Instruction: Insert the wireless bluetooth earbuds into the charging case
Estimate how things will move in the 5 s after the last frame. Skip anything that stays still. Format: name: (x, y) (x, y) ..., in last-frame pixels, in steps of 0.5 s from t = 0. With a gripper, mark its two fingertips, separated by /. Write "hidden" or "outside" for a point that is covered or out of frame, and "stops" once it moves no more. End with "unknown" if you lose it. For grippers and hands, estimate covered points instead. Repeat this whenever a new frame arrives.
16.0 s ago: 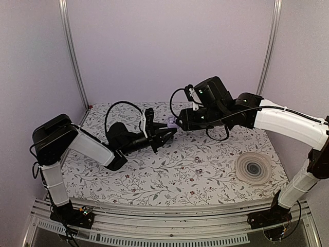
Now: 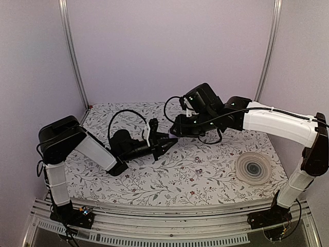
lilac charging case: (173, 134) (172, 133) (171, 132) (171, 132) (170, 131) (169, 130) (168, 130) (167, 129) (166, 128) stops

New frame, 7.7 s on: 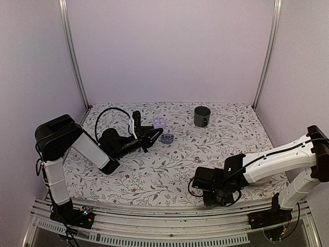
lilac charging case: (159, 123) (165, 131) (170, 139) (174, 131) (177, 124) (173, 127) (170, 130) (169, 129) (168, 128) stops
robot's left gripper: (160, 128)/(162, 130) (166, 135)/(167, 138) (170, 143)/(169, 146) (175, 130)/(176, 133) (176, 127)/(178, 131) (178, 129)/(180, 133) (168, 135)/(170, 138) (167, 133)/(169, 136) (167, 132)/(169, 135) stops
robot's right gripper: (210, 203)/(213, 203) (209, 166)/(212, 166) (200, 125)/(202, 124) (191, 120)/(193, 119) (189, 123)/(191, 122) (187, 126)/(189, 125) (206, 156)/(213, 154) (224, 185)/(232, 186) (229, 184)/(237, 185) (226, 178)/(233, 179) (226, 174)/(231, 175)

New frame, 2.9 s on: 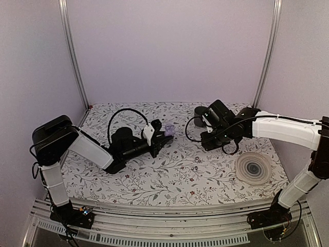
robot's left gripper: (169, 134)/(171, 137) (167, 133)/(169, 136) (167, 132)/(169, 135) (167, 131)/(169, 134) (166, 130)/(168, 133) stops
robot's right gripper: (202, 145)/(207, 143) (223, 183)/(231, 183) (227, 184)/(235, 185) (228, 180)/(235, 182) (224, 174)/(230, 174) (224, 175)/(229, 175) (224, 177)/(229, 176) (220, 175)/(225, 175) (219, 170)/(225, 169) (221, 173)/(226, 172) (221, 175)/(226, 174)

